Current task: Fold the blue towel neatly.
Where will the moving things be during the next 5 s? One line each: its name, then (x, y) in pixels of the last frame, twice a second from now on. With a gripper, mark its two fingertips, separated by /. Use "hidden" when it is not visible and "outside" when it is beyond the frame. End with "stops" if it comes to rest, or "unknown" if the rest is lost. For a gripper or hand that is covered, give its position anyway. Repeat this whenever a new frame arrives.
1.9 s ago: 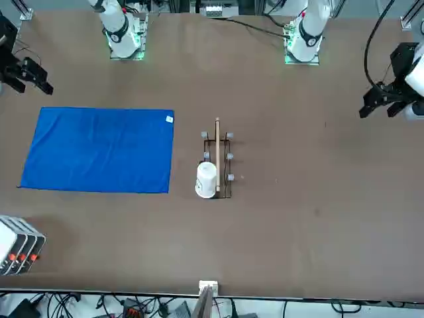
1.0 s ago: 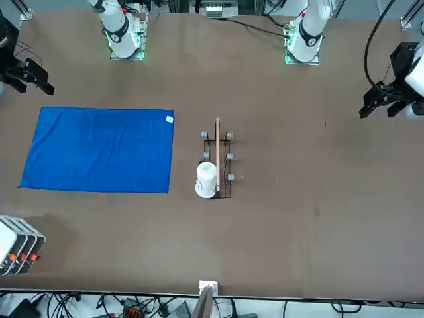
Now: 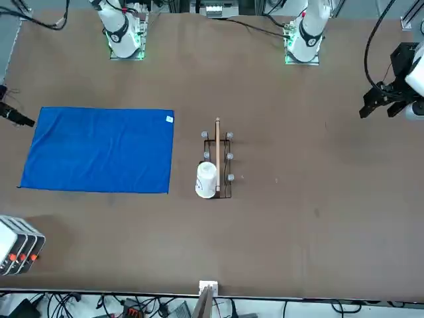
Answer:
left gripper: (34, 123)/(32, 126) (33, 119)/(31, 123) (36, 115)/(34, 118) (40, 113)/(38, 116) (43, 114)/(41, 117) (46, 115)/(43, 118) (47, 114)/(45, 117) stops

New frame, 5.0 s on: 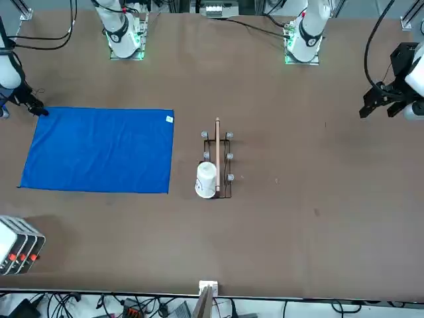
blue towel: (101, 151) (101, 151) (101, 151) (101, 151) (101, 151) (103, 152) (104, 152) (110, 153) (117, 154) (123, 153) (126, 153)
left gripper: (49, 113)/(47, 116) (48, 113)/(47, 116) (49, 115)/(47, 118) (49, 115)/(48, 118) (50, 117)/(49, 119) (54, 121)/(53, 123) (60, 126)/(58, 128) (77, 127)/(76, 129) (97, 128)/(97, 130) (116, 127)/(116, 129) (130, 122)/(130, 124)

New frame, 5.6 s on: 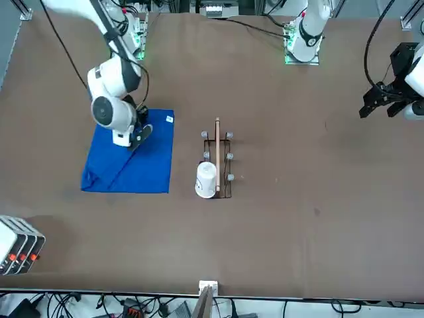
left gripper: (147, 116)/(148, 117) (157, 113)/(158, 114) (168, 110)/(168, 111) (172, 108)/(173, 109) (175, 108)/(176, 109) (176, 108)/(177, 109) (177, 107)/(178, 109) (177, 102)/(186, 107) (176, 106)/(185, 114) (166, 124)/(171, 134) (152, 146)/(152, 153)

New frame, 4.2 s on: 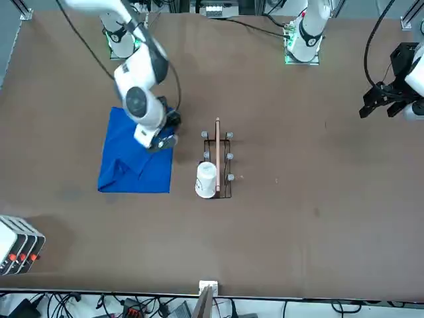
left gripper: (174, 113)/(181, 123) (158, 136)/(161, 145) (146, 157)/(142, 162) (140, 171)/(132, 175) (139, 177)/(129, 181) (138, 180)/(129, 184) (140, 180)/(131, 184) (140, 181)/(132, 184) stops

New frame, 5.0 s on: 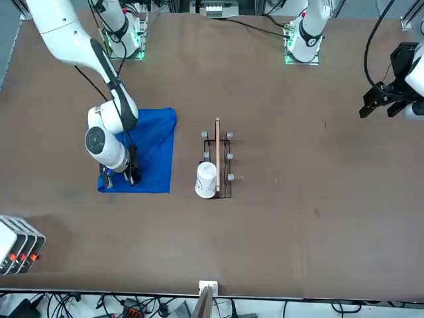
left gripper: (138, 183)/(135, 184) (137, 183)/(135, 184) (136, 183)/(134, 184) (135, 183)/(133, 184) (135, 183)/(133, 184) (137, 186)/(135, 187) (144, 187)/(142, 189) (157, 185)/(155, 186) (165, 185)/(163, 186) (170, 186)/(168, 188) (173, 187)/(171, 188)

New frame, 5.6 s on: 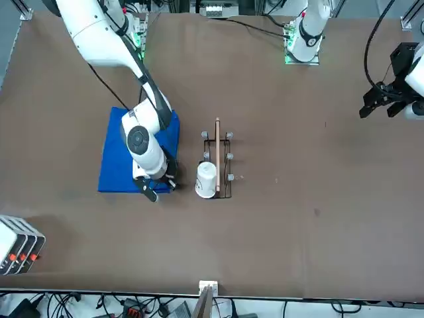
left gripper: (177, 188)/(175, 189) (178, 191)/(176, 192) (179, 193)/(177, 194) (180, 194)/(177, 195) (182, 194)/(171, 195) (165, 183)/(159, 189) (133, 169)/(124, 177) (87, 160)/(64, 164) (71, 145)/(44, 147) (64, 127)/(37, 130) (57, 110)/(30, 112)

